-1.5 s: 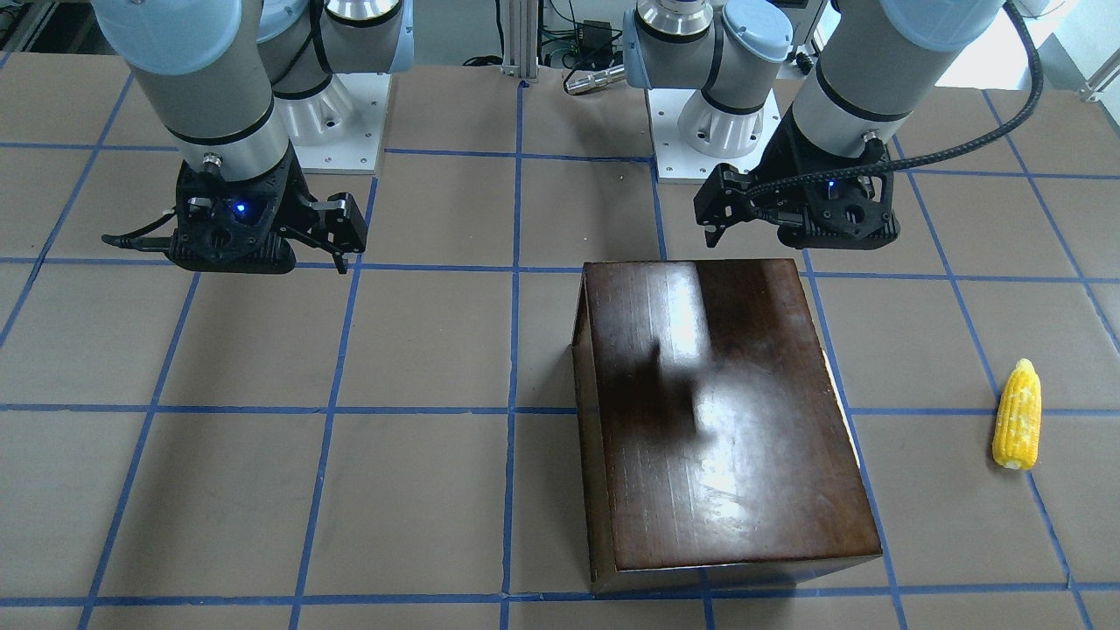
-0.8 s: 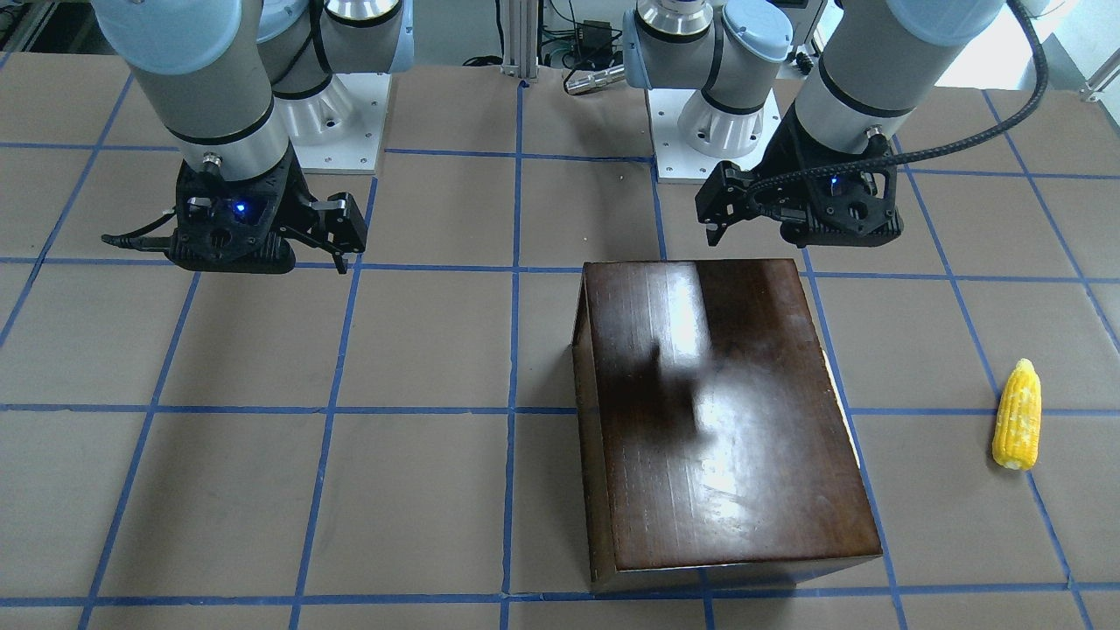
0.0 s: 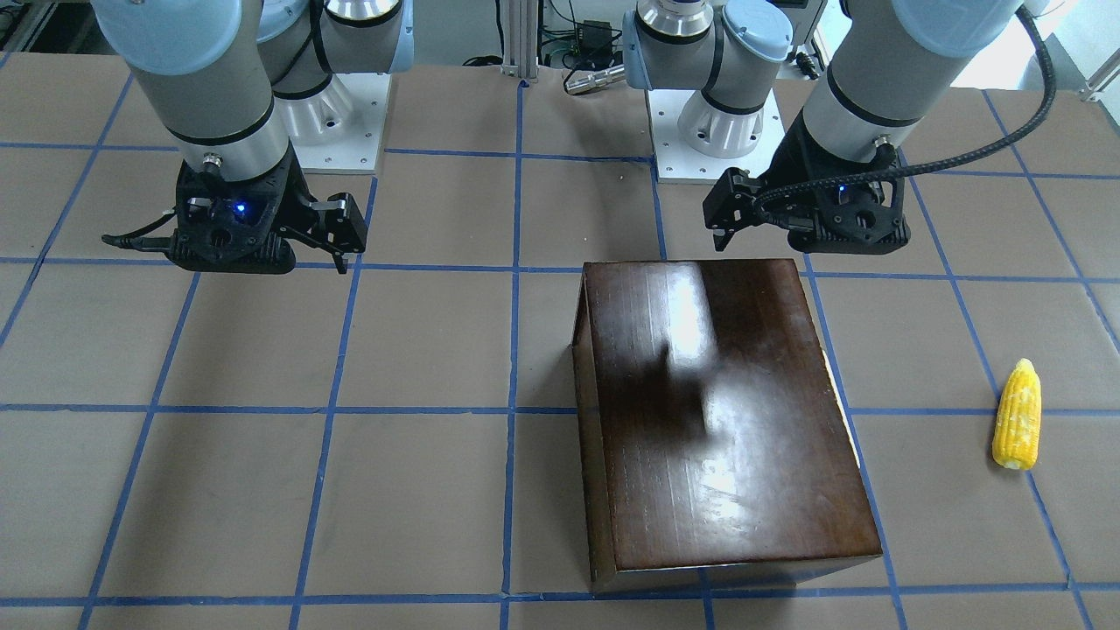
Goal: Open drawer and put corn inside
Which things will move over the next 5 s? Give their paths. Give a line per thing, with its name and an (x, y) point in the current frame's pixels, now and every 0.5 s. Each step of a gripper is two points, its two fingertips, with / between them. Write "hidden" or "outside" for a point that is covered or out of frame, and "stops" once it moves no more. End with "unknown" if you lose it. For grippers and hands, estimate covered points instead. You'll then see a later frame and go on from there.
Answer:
robot's left gripper: (798, 247)/(719, 245) (810, 257)/(730, 256) (905, 274)/(827, 276) (981, 322)/(915, 319) (964, 379)/(907, 368) (917, 417)/(868, 405) (883, 429)/(841, 418) (859, 425)/(820, 414) (853, 422)/(814, 413) (858, 427)/(818, 418) (873, 430)/(834, 422)

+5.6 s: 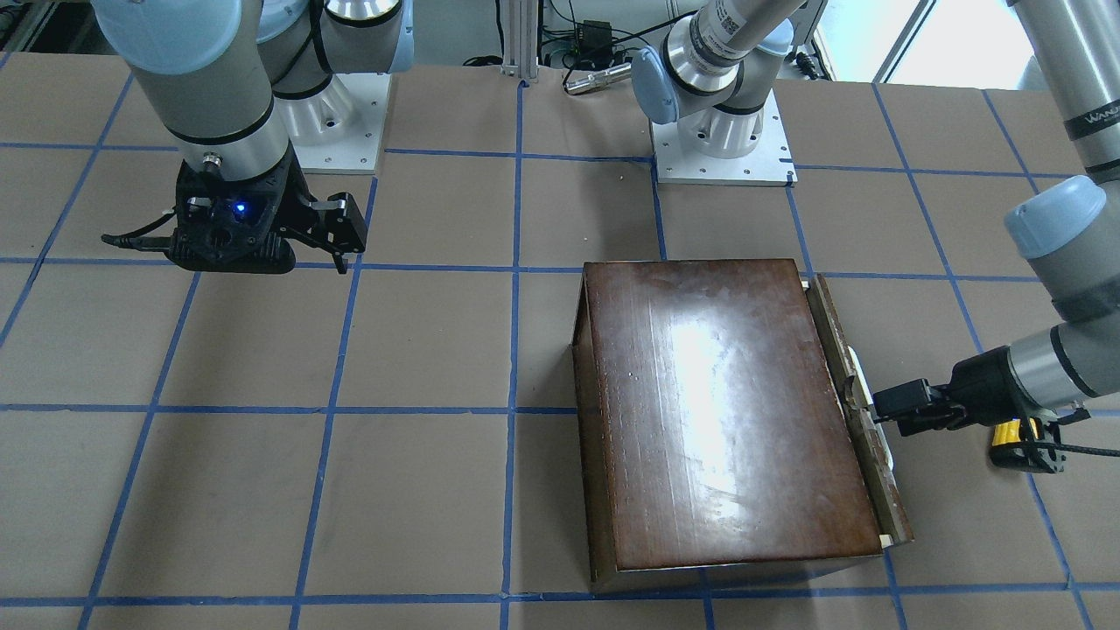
wooden drawer with pale interior: (759, 415) (765, 415) (770, 415) (778, 415) (794, 415) (806, 413) (816, 411) (825, 409) (830, 409) stops
robot's left gripper: (894, 429)/(853, 422) (900, 430)/(858, 423) (906, 431)/(864, 424) (918, 432)/(876, 426) (932, 430)/(890, 424) (943, 428)/(900, 421) (953, 426)/(910, 418) (967, 425)/(922, 416) (986, 422)/(939, 412) (1071, 395)/(1020, 386) outside/(1085, 351)

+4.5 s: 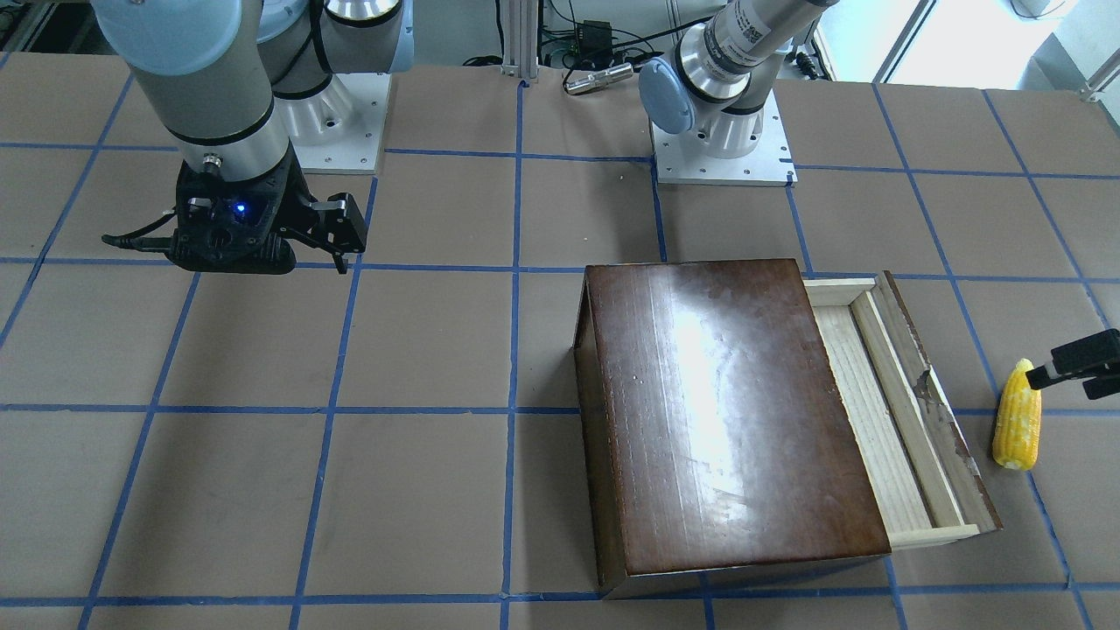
yellow corn cob: (1017, 415) (1017, 415) (1017, 415) (1017, 415) (1017, 415) (1017, 415) (1018, 416) (1020, 418) (1039, 411) (1061, 402) (1078, 392)
robot's left gripper: (1078, 393)/(1026, 383) outside/(1088, 349) outside/(1085, 357) (1107, 392)/(1041, 365) (1076, 398)/(1015, 369) (1062, 413)/(1004, 385) (1047, 428)/(992, 402) (1028, 427)/(1002, 415) (1072, 435)/(1043, 422) (1099, 423)/(1079, 416) (1082, 397)/(1060, 393)

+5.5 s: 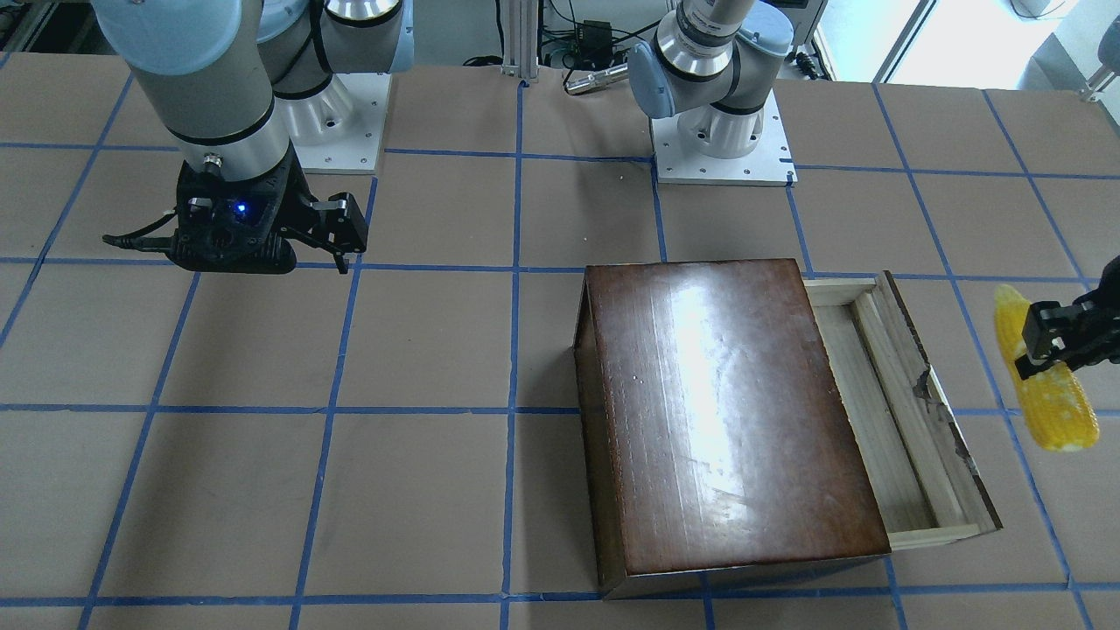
yellow corn cob: (1045, 371) (978, 387) (943, 396) (911, 404) (891, 421) (877, 429) (869, 433) stops
robot's left gripper: (1042, 375)/(1020, 374) (975, 389)/(955, 391) (947, 410)/(930, 413) (911, 409)/(894, 412) (890, 427)/(874, 429) (869, 437)/(855, 438) (890, 431)/(842, 434) (925, 416)/(861, 419) (956, 376)/(882, 378) (900, 339)/(814, 336) (846, 297)/(760, 294)

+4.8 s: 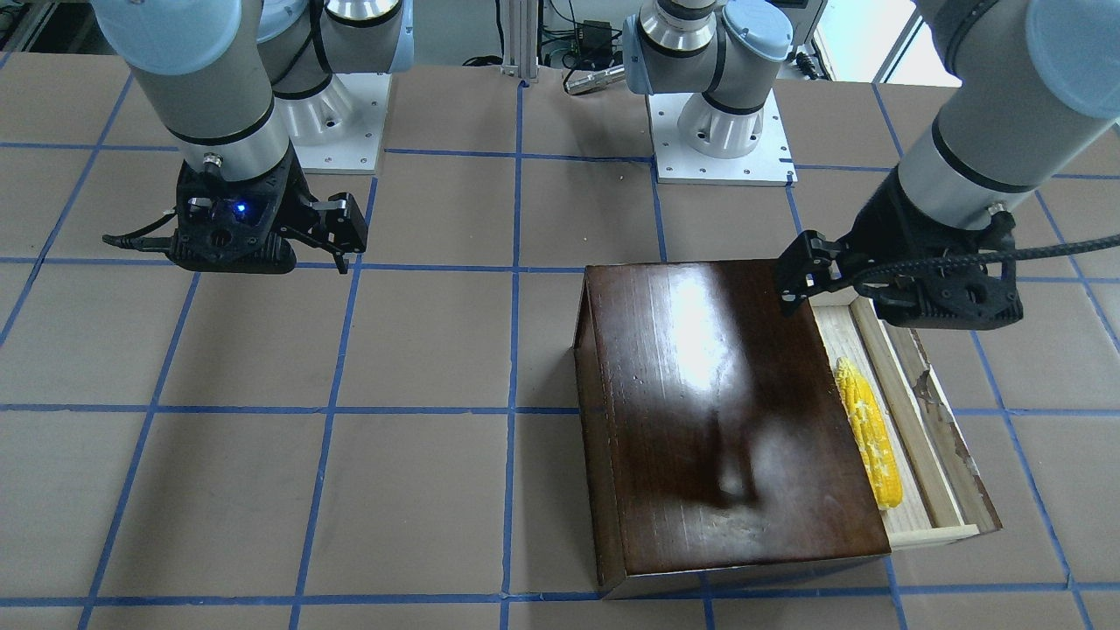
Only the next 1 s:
robot's left gripper: (870, 312)/(783, 309) (816, 278)/(732, 272) (801, 261)/(719, 254)

